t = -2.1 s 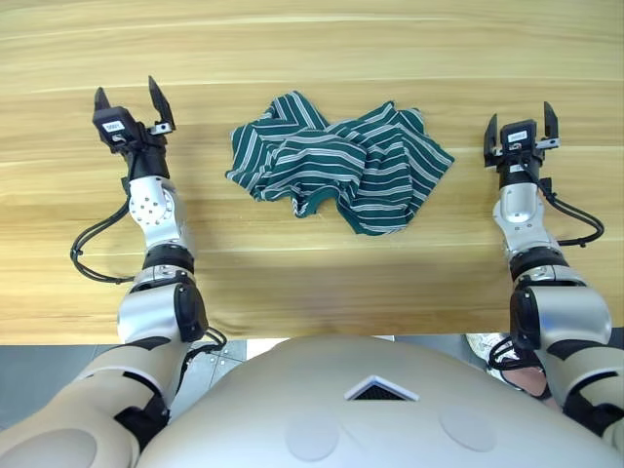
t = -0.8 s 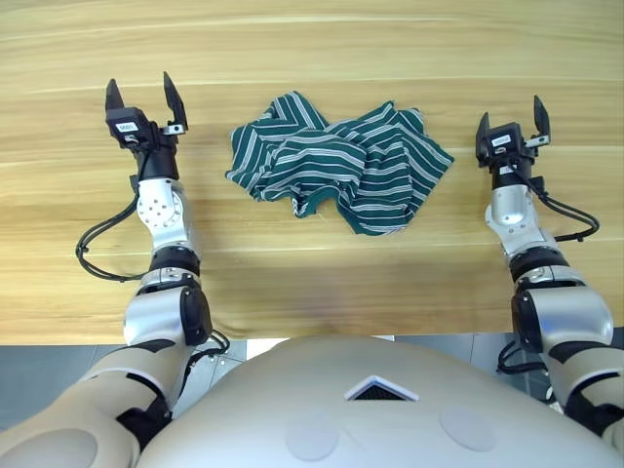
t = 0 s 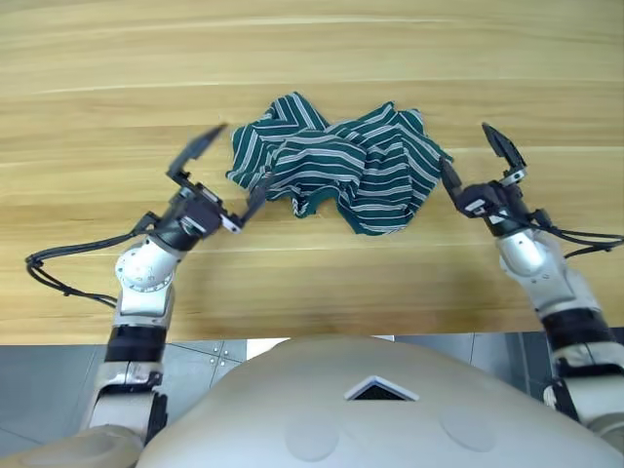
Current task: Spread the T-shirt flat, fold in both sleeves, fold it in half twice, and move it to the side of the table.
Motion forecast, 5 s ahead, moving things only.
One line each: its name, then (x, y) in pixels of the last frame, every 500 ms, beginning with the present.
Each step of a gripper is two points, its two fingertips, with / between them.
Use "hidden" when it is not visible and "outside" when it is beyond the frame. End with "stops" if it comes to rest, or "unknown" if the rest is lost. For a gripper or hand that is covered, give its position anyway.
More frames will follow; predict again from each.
green striped T-shirt: (340, 162) (340, 162) (340, 162) (340, 163) (341, 164) (350, 178) (364, 200) (356, 110) (348, 55) (338, 111) (336, 133)
left gripper: (226, 124)/(272, 175) (277, 173)/(287, 213) (273, 169)/(281, 200) (275, 179)/(280, 194) (277, 182)/(279, 190) (270, 188)/(273, 197) (258, 199)/(263, 209) outside (248, 113)/(252, 119) (240, 171)/(241, 177) (239, 221)/(250, 240)
right gripper: (441, 157)/(484, 123) (390, 242)/(408, 205) (380, 251)/(395, 217) (389, 231)/(405, 196) (399, 226)/(412, 197) (432, 218)/(441, 199) (485, 205)/(492, 193) outside (484, 27)/(492, 18) (448, 175)/(450, 167) (424, 226)/(435, 208)

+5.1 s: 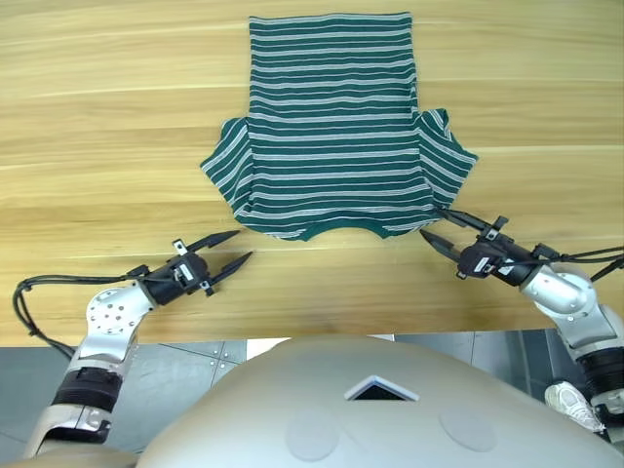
green striped T-shirt: (336, 135) (334, 139) (331, 143) (326, 157) (324, 160) (324, 160) stops
left gripper: (240, 230)/(253, 252) (268, 214)/(278, 238) (295, 197)/(303, 224) (288, 213)/(298, 239) (148, 89)/(199, 122) (167, 118)/(200, 150) (186, 147)/(201, 177) (201, 166)/(205, 192) (210, 169)/(212, 187) (219, 172)/(219, 182) (231, 163)/(232, 170)
right gripper: (420, 230)/(434, 209) (407, 214)/(420, 188) (393, 197)/(407, 168) (396, 198)/(409, 171) (393, 175)/(409, 145) (398, 178)/(415, 149) (403, 180)/(420, 152) (405, 182)/(423, 155) (405, 185)/(422, 157) stops

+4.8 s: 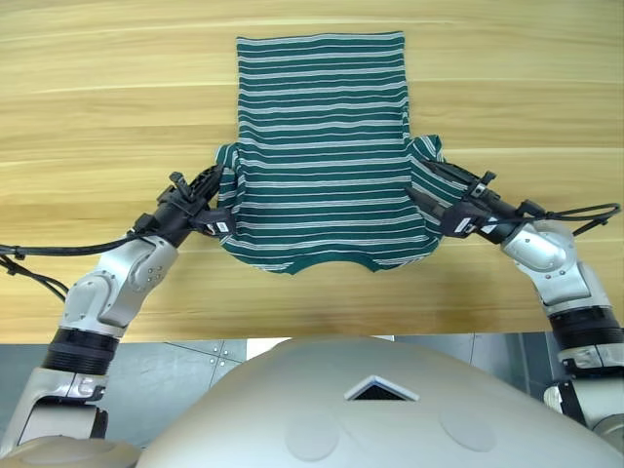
left gripper: (221, 165)/(222, 172) (245, 160)/(246, 167) (272, 155)/(274, 162) (271, 160)/(280, 184) (286, 165)/(294, 188) (273, 131)/(290, 158) (259, 114)/(281, 143) (255, 115)/(279, 144) (261, 120)/(281, 148) (262, 132)/(281, 160) (232, 171)/(248, 197)
right gripper: (405, 188)/(421, 161) (406, 189)/(419, 163) (405, 191)/(418, 165) (465, 171)/(487, 144) (463, 205)/(474, 182) (460, 186)/(470, 165) (461, 181)/(463, 172) (440, 173)/(440, 167) (401, 189)/(400, 182) (397, 195)/(397, 186) (423, 212)/(429, 197)

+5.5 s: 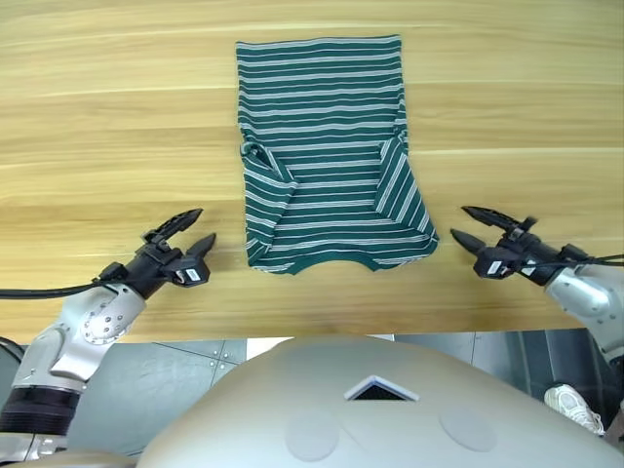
green striped T-shirt: (328, 156) (328, 156) (328, 156) (328, 156) (330, 174) (330, 186) (325, 148) (321, 118) (319, 117) (318, 117) (322, 141)
left gripper: (203, 209)/(215, 233) (253, 228)/(260, 255) (260, 240)/(264, 258) (264, 242)/(264, 251) (273, 269)/(273, 276) (277, 264)/(278, 270) (253, 150)/(256, 156) (229, 60)/(235, 67) (203, 62)/(219, 77) (178, 64)/(203, 86) (195, 50)/(225, 78)
right gripper: (449, 229)/(461, 207) (441, 243)/(449, 220) (427, 250)/(433, 224) (427, 241)/(427, 223) (429, 249)/(428, 242) (430, 227)/(428, 219) (415, 125)/(416, 117) (398, 44)/(404, 33) (374, 50)/(390, 20) (350, 55)/(376, 8) (356, 54)/(396, 4)

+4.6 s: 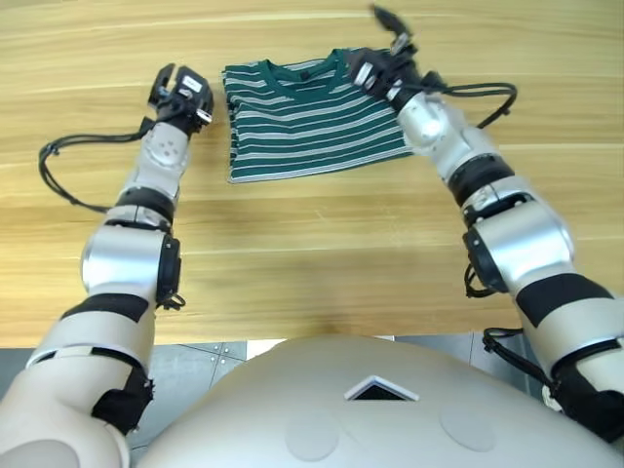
green striped T-shirt: (318, 117) (323, 147) (328, 178) (330, 187) (280, 170) (291, 186) (300, 188) stops
left gripper: (173, 64)/(200, 88) (201, 46)/(231, 76) (229, 28)/(262, 64) (371, 116)/(365, 153) (270, 87)/(284, 122) (218, 48)/(262, 74) (121, 42)/(178, 67) (173, 165)/(199, 195) (235, 228)/(236, 262) (255, 232)/(252, 260) (252, 245)/(250, 257)
right gripper: (345, 57)/(373, 6) (359, 53)/(402, 3) (372, 50)/(430, 1) (408, 60)/(468, 17) (371, 122)/(412, 83) (321, 241)/(330, 207) (339, 250)/(349, 217) (380, 242)/(394, 206) (390, 252)/(399, 219) (373, 266)/(377, 236) (362, 270)/(364, 243)

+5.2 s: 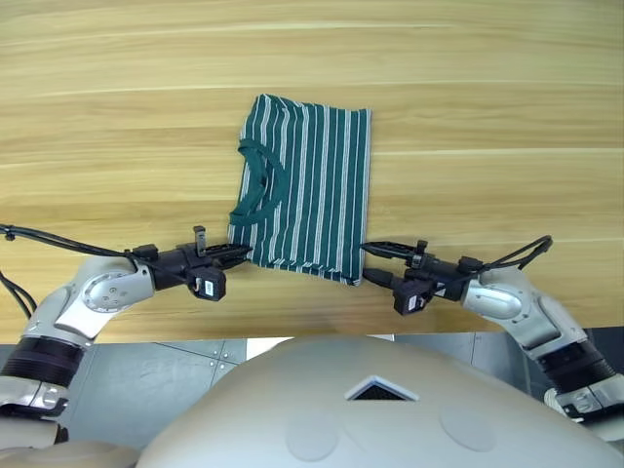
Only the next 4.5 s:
green striped T-shirt: (302, 188) (306, 187) (312, 203) (312, 182) (311, 158) (302, 147) (296, 144) (297, 142) (301, 137) (320, 124)
left gripper: (252, 249)/(250, 256) (255, 246)/(254, 254) (276, 279)/(276, 287) (265, 216)/(267, 225) (250, 145)/(255, 156) (241, 117)/(250, 133) (212, 85)/(240, 110) (159, 62)/(210, 84) (108, 48)/(180, 63) (120, 65)/(189, 66)
right gripper: (358, 271)/(360, 246) (353, 277)/(353, 269) (390, 272)/(390, 265) (383, 200)/(384, 191) (371, 122)/(374, 113) (359, 106)/(367, 92) (336, 160)/(351, 127) (313, 152)/(344, 96) (296, 118)/(343, 49) (307, 104)/(347, 78)

